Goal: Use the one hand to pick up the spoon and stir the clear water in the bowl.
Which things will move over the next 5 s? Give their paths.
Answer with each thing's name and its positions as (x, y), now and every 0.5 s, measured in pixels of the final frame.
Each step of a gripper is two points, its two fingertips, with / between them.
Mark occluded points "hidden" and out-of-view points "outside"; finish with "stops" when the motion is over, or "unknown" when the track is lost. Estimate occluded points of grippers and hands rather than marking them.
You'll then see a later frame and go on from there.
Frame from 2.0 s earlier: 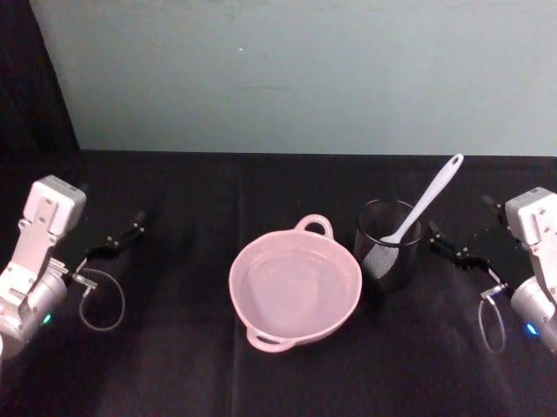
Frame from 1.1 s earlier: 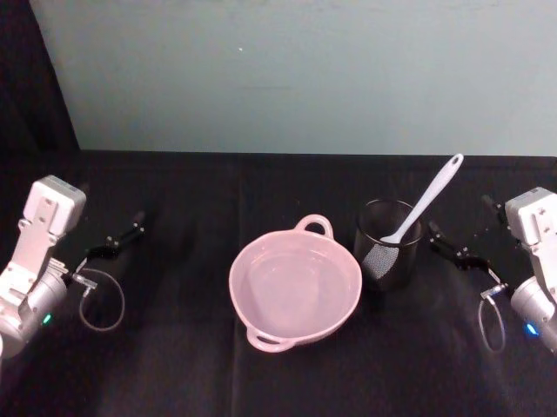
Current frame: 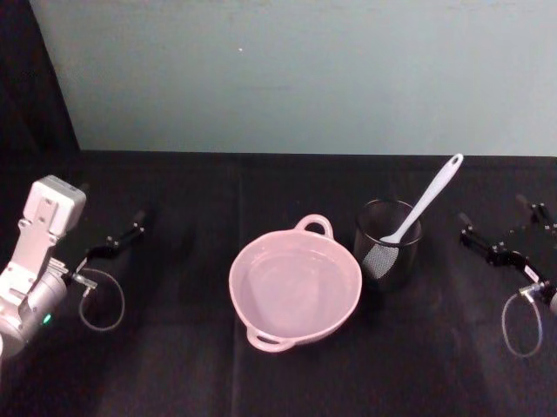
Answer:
white silicone spatula: (413, 217) (413, 217) (413, 217) (412, 217) (412, 217) (418, 195) (416, 154) (397, 162) (378, 170) (359, 178) (301, 238)
robot's right gripper: (463, 223)/(516, 203) (436, 205)/(476, 204) (421, 177)/(452, 186) (426, 169)/(445, 178) (435, 172)/(442, 175) (437, 151)/(443, 150) (429, 107)/(436, 104) (428, 101)/(434, 98) (427, 102)/(434, 99) (369, 132)/(375, 127) (292, 202)/(298, 196)

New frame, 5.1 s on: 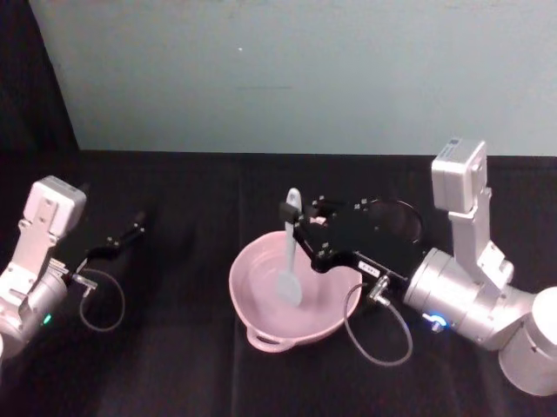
white silicone spatula: (290, 250) (275, 243) (323, 218) (292, 252) (270, 248) (302, 227) (320, 230) (305, 240) (281, 243) (314, 223) (321, 231)
robot's right gripper: (285, 212)/(290, 206) (271, 207)/(277, 201) (324, 180)/(330, 175) (296, 215)/(302, 209) (256, 219)/(262, 213) (306, 185)/(312, 181) (327, 190)/(333, 185) (278, 234)/(284, 227) (264, 218)/(269, 212) (323, 183)/(329, 179) (321, 198)/(327, 193)

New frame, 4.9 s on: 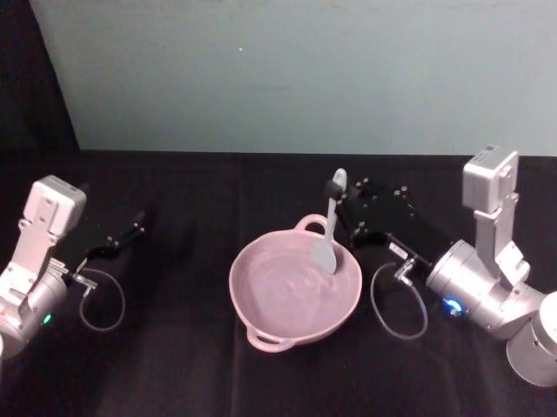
white silicone spatula: (331, 223) (283, 262) (264, 254) (307, 224) (307, 241) (302, 242) (294, 234) (302, 233) (319, 238) (259, 276) (268, 244)
robot's right gripper: (331, 188)/(337, 183) (278, 230)/(284, 223) (260, 222)/(265, 216) (305, 188)/(312, 183) (321, 198)/(327, 192) (265, 234)/(271, 227) (269, 207)/(275, 201) (325, 184)/(331, 180) (319, 204)/(325, 199) (246, 249)/(252, 241) (264, 210)/(270, 205)

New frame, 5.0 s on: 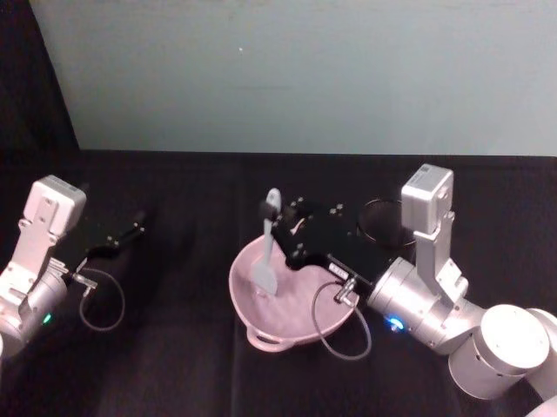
white silicone spatula: (268, 244) (318, 225) (310, 239) (260, 265) (263, 247) (274, 249) (285, 251) (297, 244) (309, 231) (321, 217) (307, 219)
robot's right gripper: (264, 210)/(270, 205) (321, 186)/(328, 181) (304, 213)/(310, 206) (239, 248)/(245, 240) (261, 206)/(267, 201) (318, 184)/(325, 179) (310, 203)/(317, 198) (255, 235)/(261, 228) (266, 211)/(272, 205) (321, 182)/(328, 177) (301, 218)/(307, 212)

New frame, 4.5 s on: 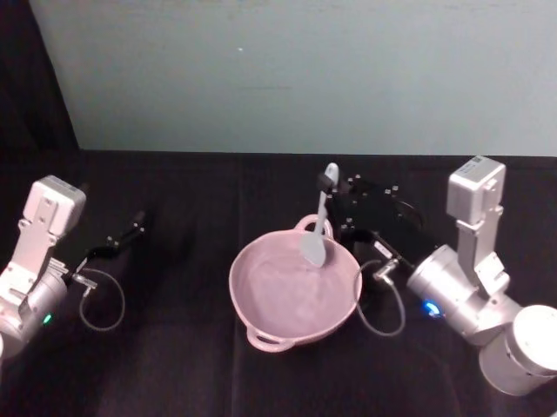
white silicone spatula: (321, 217) (307, 219) (293, 222) (292, 218) (345, 189) (397, 160) (404, 182) (402, 206) (403, 214) (409, 216) (413, 217)
robot's right gripper: (321, 182)/(328, 177) (301, 218)/(307, 212) (253, 243)/(259, 236) (285, 177)/(291, 170) (362, 111)/(369, 104) (414, 100)/(420, 96) (414, 137)/(420, 134) (417, 160)/(422, 159) (419, 166)/(429, 166) (425, 196)/(452, 195) (435, 219)/(480, 206)

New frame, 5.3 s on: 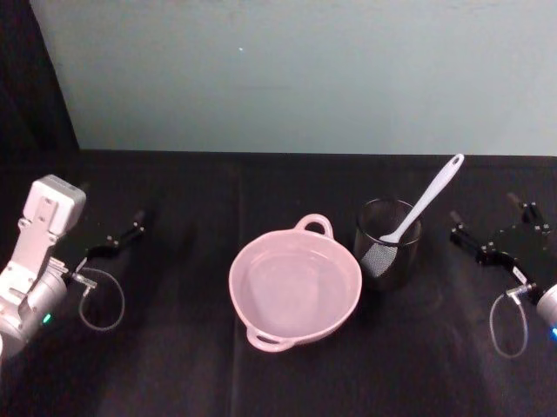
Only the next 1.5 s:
robot's right gripper: (454, 220)/(508, 202) (444, 236)/(495, 214) stops

